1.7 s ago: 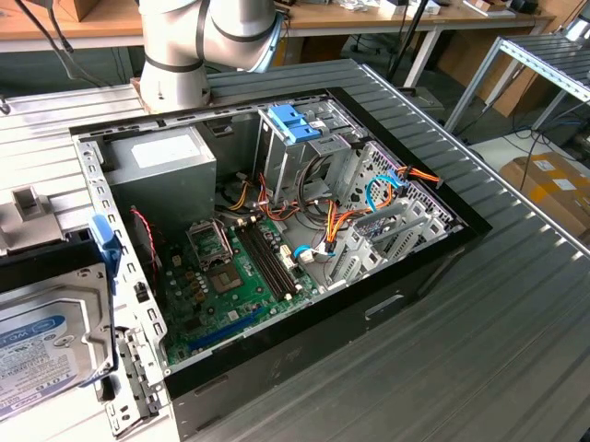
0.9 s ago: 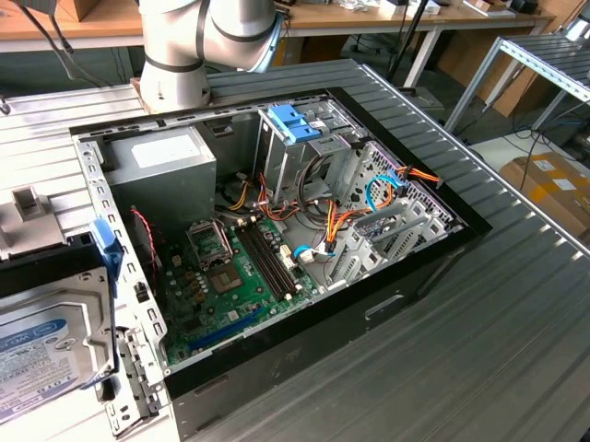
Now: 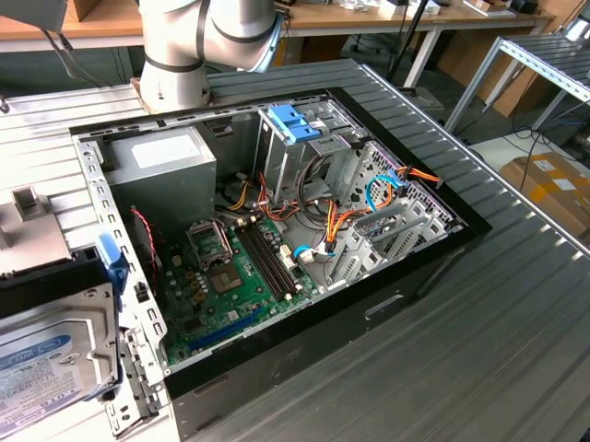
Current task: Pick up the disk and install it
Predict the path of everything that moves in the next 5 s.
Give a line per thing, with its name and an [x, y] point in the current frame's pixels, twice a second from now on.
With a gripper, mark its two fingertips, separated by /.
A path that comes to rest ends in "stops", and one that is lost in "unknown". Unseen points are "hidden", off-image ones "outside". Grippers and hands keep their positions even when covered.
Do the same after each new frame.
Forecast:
hard disk in black and blue caddy: [42, 343] [44, 349] [45, 355] [46, 360] [47, 365] [48, 370] [50, 372] [51, 375] [52, 376] stops
gripper: outside outside outside outside outside outside outside outside outside outside/[2, 437] outside/[4, 438]

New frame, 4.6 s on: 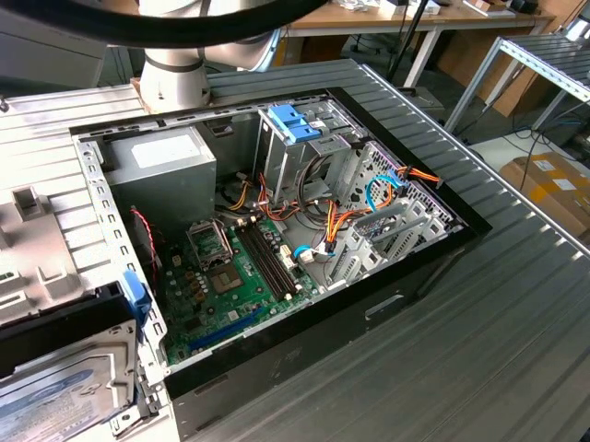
hard disk in black and blue caddy: [53, 378] [53, 380] [54, 382] [54, 384] [55, 386] [56, 388] [56, 390] [57, 392] [58, 394] [58, 397] [59, 400]
gripper: outside/[2, 437] outside/[4, 439] outside/[6, 440] outside outside outside outside outside [1, 395]/outside [3, 397]/outside [5, 400]/outside

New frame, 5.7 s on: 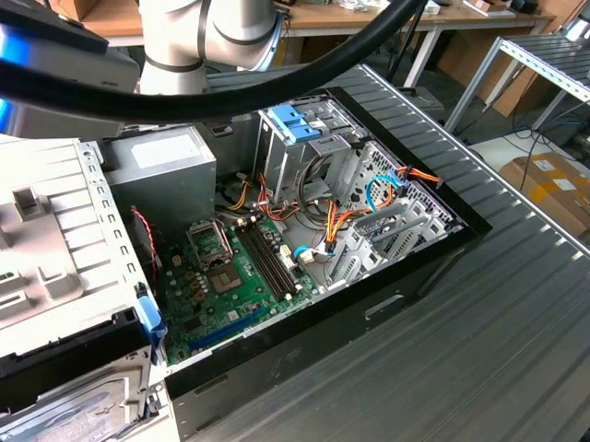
hard disk in black and blue caddy: [61, 404] [62, 407] [63, 410] [63, 412] [64, 414] [65, 415] [65, 418] [66, 421] [66, 423] [68, 425] [68, 427]
gripper: [8, 403]/outside [9, 406]/outside [10, 409]/outside [11, 412]/outside [12, 414]/outside [13, 416]/outside [15, 418]/outside [16, 420]/outside [17, 422]/outside stops

